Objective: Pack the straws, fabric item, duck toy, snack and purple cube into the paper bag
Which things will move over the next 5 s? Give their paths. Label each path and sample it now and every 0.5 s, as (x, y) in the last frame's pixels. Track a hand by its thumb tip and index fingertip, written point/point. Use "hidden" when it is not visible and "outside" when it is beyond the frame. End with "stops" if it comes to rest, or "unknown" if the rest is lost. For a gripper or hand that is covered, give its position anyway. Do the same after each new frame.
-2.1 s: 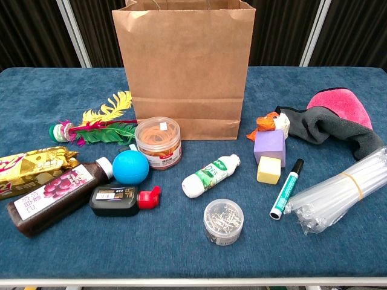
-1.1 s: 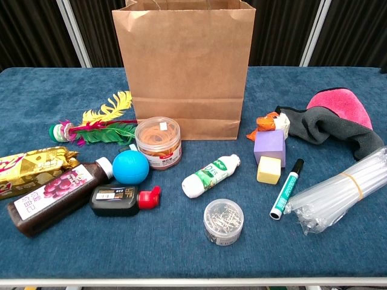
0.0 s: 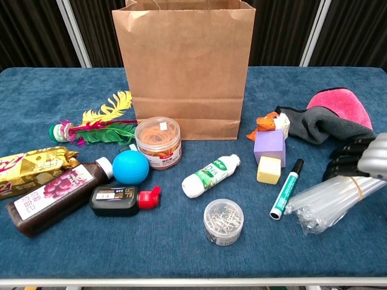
bundle of clear straws: (342, 193) (345, 196) (341, 157) (330, 29) hidden hidden (207, 2) hidden hidden hidden hidden
right robot hand: (378, 202)/(323, 181) (360, 207)/(333, 187) (358, 201)/(334, 181) outside outside outside outside outside outside (353, 21)/(363, 0) (357, 99)/(352, 47)

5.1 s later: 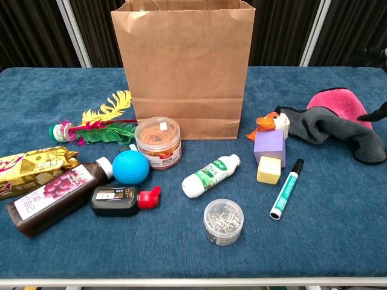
pink and gray cloth: (336, 123) (336, 123) (336, 124) (334, 123) (331, 121) (328, 127) (328, 97) (323, 30) hidden hidden hidden
right robot hand: (358, 118)/(349, 59) (341, 134)/(343, 74) (349, 132)/(356, 77) (339, 132)/(343, 85) (327, 132)/(324, 92) (322, 137)/(319, 108) (320, 101)/(317, 73) (320, 33)/(317, 3) outside outside outside

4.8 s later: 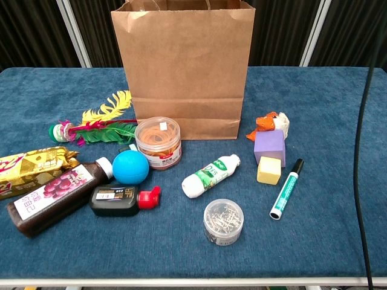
pink and gray cloth: hidden (187, 2) (183, 2) (177, 3) (181, 5) (183, 5) (183, 5) (183, 5) (181, 5) (175, 6) (158, 6)
robot's right hand: outside outside outside outside outside outside outside outside (154, 15) outside outside

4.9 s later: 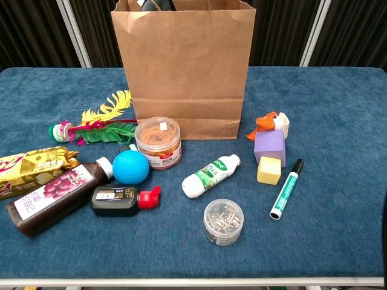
orange and white duck toy: (270, 126) (270, 126) (270, 126) (270, 126) (270, 126) (291, 123) (293, 123) (293, 123) (293, 122) (295, 108) hidden
right robot hand: outside (341, 42)/(342, 3) (315, 93)/(307, 47) (272, 115)/(267, 69) (259, 131)/(257, 88) (310, 105)/(310, 58) (307, 124)/(297, 77) (305, 140)/(290, 96) (294, 135)/(286, 104) (288, 114)/(288, 92) outside

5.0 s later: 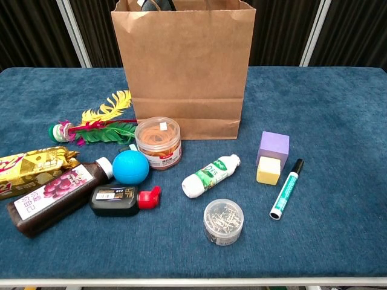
pink and gray cloth: (158, 6) (158, 6) (158, 6) (166, 7) (169, 8) stops
gold snack packet: (33, 171) (33, 171) (33, 171) (33, 171) (33, 171) (33, 171) (33, 171) (33, 171) (33, 171) (33, 171) (38, 159)
left robot hand: outside outside outside outside outside outside outside (0, 184)/(3, 135) (0, 193)/(15, 142) (0, 197)/(7, 155) (0, 188)/(7, 144)

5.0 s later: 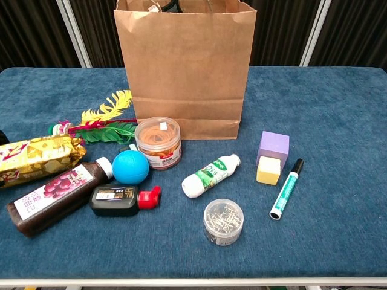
gold snack packet: (38, 159) (28, 89) (19, 7) hidden hidden hidden hidden hidden hidden hidden hidden
robot's right hand: outside outside outside outside outside outside outside outside outside (384, 83) (303, 131)

